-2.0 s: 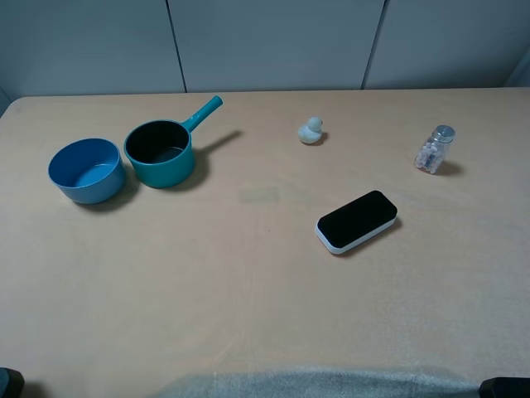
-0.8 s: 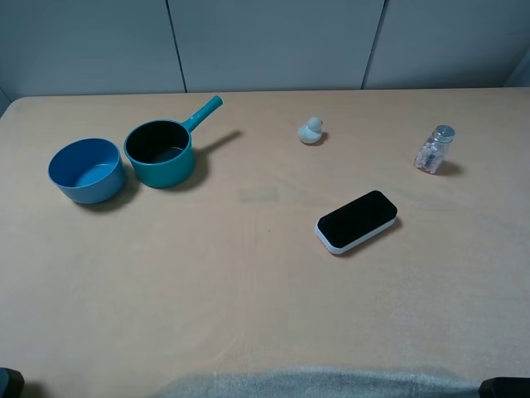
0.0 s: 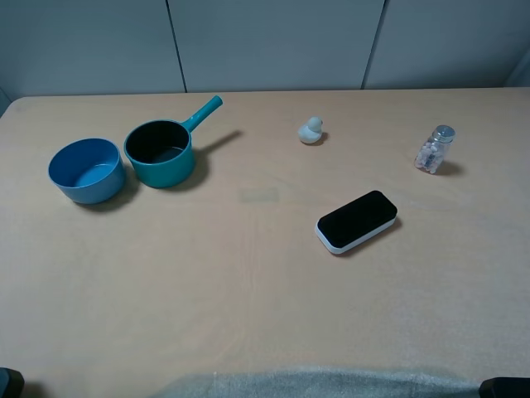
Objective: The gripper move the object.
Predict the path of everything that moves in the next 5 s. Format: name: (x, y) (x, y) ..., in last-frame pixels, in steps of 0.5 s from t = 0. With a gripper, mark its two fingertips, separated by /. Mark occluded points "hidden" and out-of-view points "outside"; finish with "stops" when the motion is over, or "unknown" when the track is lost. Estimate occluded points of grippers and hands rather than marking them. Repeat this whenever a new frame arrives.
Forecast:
black robot gripper: outside outside outside (441, 115)/(512, 122) (419, 133)/(484, 144) (403, 146)/(463, 160) (404, 147)/(462, 161) (405, 148)/(461, 162) (405, 150)/(459, 164) (404, 154)/(456, 167) (410, 157)/(451, 168)

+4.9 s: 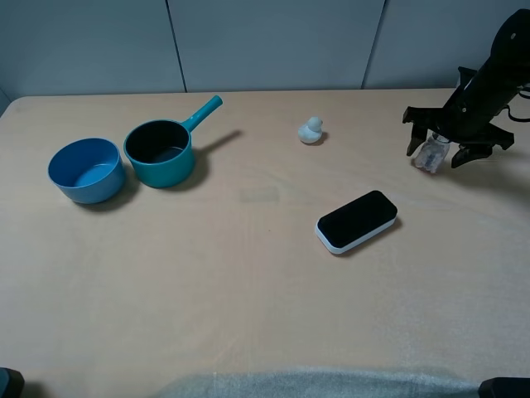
small clear bottle with silver cap: (435, 149) (436, 149) (436, 147) (434, 141) (418, 91) (375, 46) (322, 31) (283, 51) (254, 87) (227, 122) (202, 153)
black robot gripper: (408, 156)/(453, 167) (414, 159)/(447, 168) (416, 158)/(441, 164) (414, 153)/(439, 158) (396, 104)/(423, 107) (353, 61)/(381, 61) (302, 49)/(331, 46) (266, 70)/(294, 63) (239, 105)/(265, 96) (214, 141)/(239, 129) (191, 174)/(215, 159)

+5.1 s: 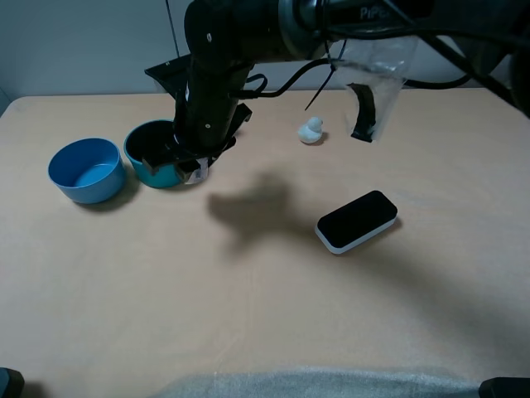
small clear bottle with silver cap: (195, 161) (199, 171) (200, 173) (198, 173) (199, 179) (198, 181) (196, 182) stops
black robot gripper: (185, 182)/(209, 166) (190, 196)/(211, 178) (190, 199)/(211, 182) (189, 198)/(209, 182) (192, 205)/(212, 187) (190, 209)/(217, 186) (188, 213)/(223, 183) (186, 213)/(226, 178) (182, 198)/(225, 164) (192, 163)/(239, 131) (219, 98)/(273, 71)

